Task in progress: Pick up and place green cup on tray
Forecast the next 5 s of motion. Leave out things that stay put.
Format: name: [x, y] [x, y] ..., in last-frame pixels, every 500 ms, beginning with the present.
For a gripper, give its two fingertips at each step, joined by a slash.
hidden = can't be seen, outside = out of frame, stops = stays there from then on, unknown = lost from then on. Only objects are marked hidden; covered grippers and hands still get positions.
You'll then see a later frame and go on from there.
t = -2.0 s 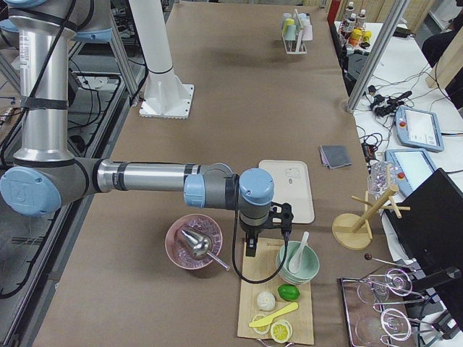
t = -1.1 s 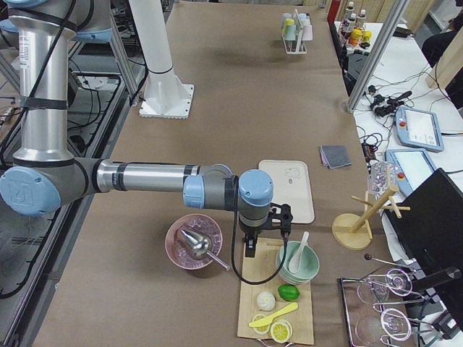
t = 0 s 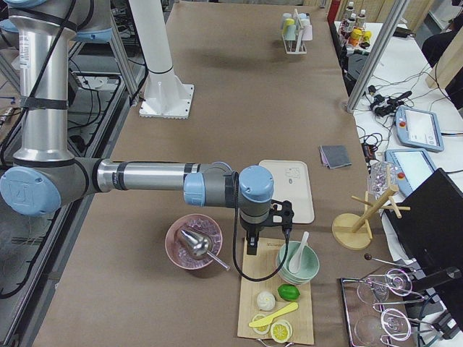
cream rectangular tray: [286, 191] [286, 191] [286, 191] [286, 191] [286, 191] [286, 191] [286, 191] [285, 190] [284, 189] [283, 187] [286, 180]
robot's left gripper: outside outside outside [251, 6]/[261, 4] [252, 7]/[263, 2] [257, 8]/[269, 2] [259, 8]/[271, 3] [253, 10]/[263, 5] [246, 12]/[256, 7] [246, 12]/[256, 4] [249, 18]/[258, 8]
robot's right gripper: [254, 221]/[253, 248] [264, 201]/[262, 226] [278, 197]/[278, 219] [281, 202]/[283, 223] [277, 209]/[279, 230] [277, 212]/[279, 230] [278, 215]/[279, 231] [279, 215]/[281, 228] [280, 217]/[281, 225] [280, 220]/[280, 221] [282, 215]/[282, 217]

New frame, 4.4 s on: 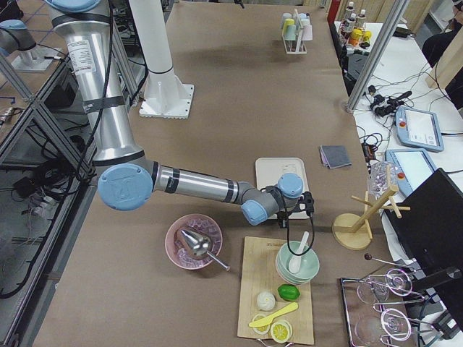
cream rectangular tray: [283, 188] [285, 181] [288, 174] [289, 155] [289, 132] [289, 109] [282, 102] [274, 100] [272, 101] [270, 102] [270, 106]
robot's left gripper: [245, 12]/[256, 4] [248, 18]/[258, 7] [248, 20]/[258, 9] [242, 21]/[249, 16] [240, 18]/[243, 19] [241, 14]/[243, 16] [244, 12]/[246, 16] [247, 10]/[247, 16] [258, 14]/[256, 20] [264, 16]/[259, 24] [273, 11]/[263, 21]
robot's right gripper: [280, 220]/[280, 221] [281, 216]/[281, 218] [286, 205]/[286, 206] [292, 186]/[293, 187] [294, 157]/[295, 158] [285, 132]/[285, 133] [275, 124]/[275, 125] [267, 122]/[267, 123] stops

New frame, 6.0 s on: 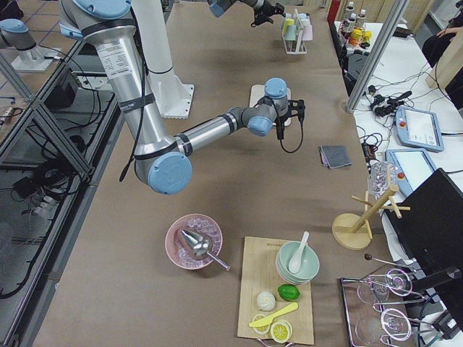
robot's left gripper: [285, 21]/[274, 26] [284, 27]/[275, 29] [286, 34]/[277, 36] [288, 37]/[279, 38] [290, 39]/[281, 40] [290, 41]/[282, 41] [291, 40]/[283, 40] stops
robot's right gripper: [283, 125]/[285, 142] [284, 160]/[292, 176] [265, 197]/[275, 219] [245, 227]/[251, 253] [246, 224]/[248, 251] [256, 212]/[256, 238] [256, 211]/[257, 237] [254, 214]/[256, 239] [253, 215]/[254, 241] stops

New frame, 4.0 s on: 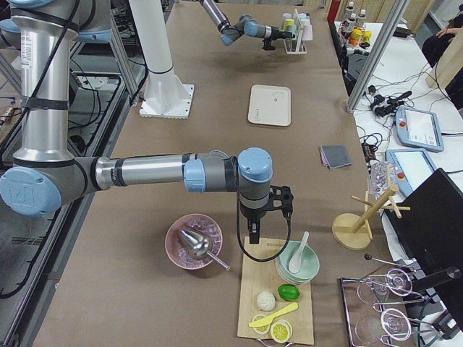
pale green cup: [290, 33] [290, 33] [290, 33] [290, 33] [290, 33] [291, 32] [292, 32] [292, 31] [293, 28] [293, 25] [292, 22]
robot's left gripper: [295, 39]/[286, 40] [295, 40]/[286, 41] [295, 40]/[286, 41] [295, 41]/[287, 42] [296, 41]/[287, 41] [296, 41]/[289, 41] [297, 41]/[289, 41] [298, 40]/[291, 40] [299, 38]/[292, 38] [298, 35]/[292, 35] [297, 32]/[291, 32]

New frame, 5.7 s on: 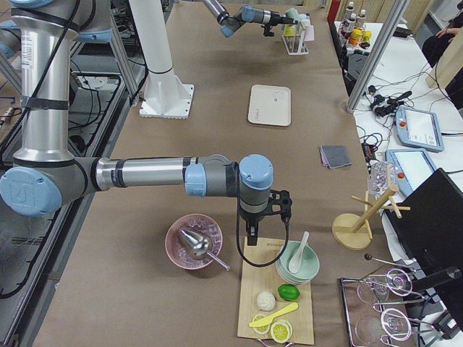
pale green cup: [293, 16] [295, 15] [296, 19] [296, 36] [293, 51] [284, 61] [276, 72] [274, 77] [273, 81] [273, 84] [273, 87]
robot's left gripper: [297, 26]/[291, 26] [299, 24]/[293, 24] [303, 28]/[297, 30] [303, 40]/[296, 46] [300, 52]/[292, 59] [292, 62]/[284, 70] [283, 73]/[275, 80] [279, 80]/[270, 89] [280, 81]/[271, 90] [281, 85]/[273, 94] [283, 83]/[275, 92]
robot's right gripper: [251, 216]/[252, 242] [251, 217]/[252, 242] [251, 217]/[252, 243] [250, 221]/[250, 246] [249, 224]/[249, 250] stops

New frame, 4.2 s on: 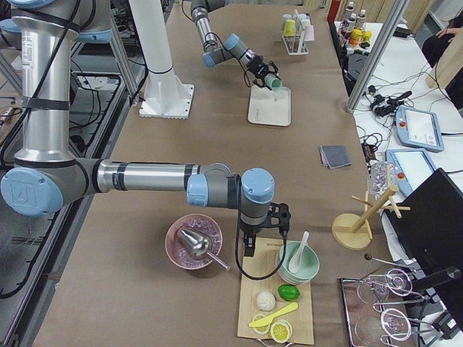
pale green cup: [273, 82] [273, 85] [273, 87] [273, 90] stops

